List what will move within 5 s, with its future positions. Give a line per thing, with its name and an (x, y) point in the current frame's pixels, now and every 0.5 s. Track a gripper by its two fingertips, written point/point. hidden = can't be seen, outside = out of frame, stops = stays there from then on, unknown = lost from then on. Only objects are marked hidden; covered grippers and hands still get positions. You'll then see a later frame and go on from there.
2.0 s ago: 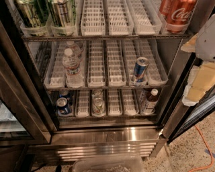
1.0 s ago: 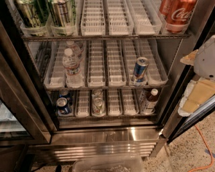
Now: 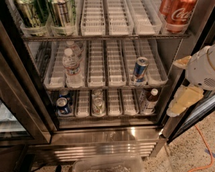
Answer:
robot gripper with yellow fingers: (169, 114)/(173, 63) (156, 117)/(167, 69) (149, 115)/(164, 69) (146, 110)/(164, 67) (142, 106)/(164, 64) (138, 104)/(168, 68) (143, 98)/(180, 69) (134, 90)/(173, 63) (129, 88)/(169, 62) (124, 91)/(165, 66) (120, 92)/(162, 68)

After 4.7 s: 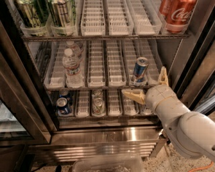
robot gripper with yellow fingers: (122, 91)/(164, 67) (120, 92)/(161, 69) (118, 91)/(160, 69) (117, 90)/(158, 69) (118, 88)/(156, 69) (124, 85)/(160, 67) (128, 81)/(162, 66) (131, 77)/(161, 66) (133, 75)/(159, 66) (133, 73)/(156, 65) (130, 73)/(153, 65)

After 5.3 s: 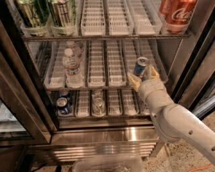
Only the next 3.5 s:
blue and silver Red Bull can: (140, 71) (139, 71) (137, 71) (136, 70) (136, 68) (137, 66) (131, 71) (124, 89)
robot gripper with yellow fingers: (128, 73)/(150, 66) (130, 72)/(147, 67) (130, 74)/(145, 68) (130, 73)/(145, 66) (129, 71)/(145, 63) (129, 70)/(146, 60) (124, 76)/(140, 65) (118, 94)/(132, 81)

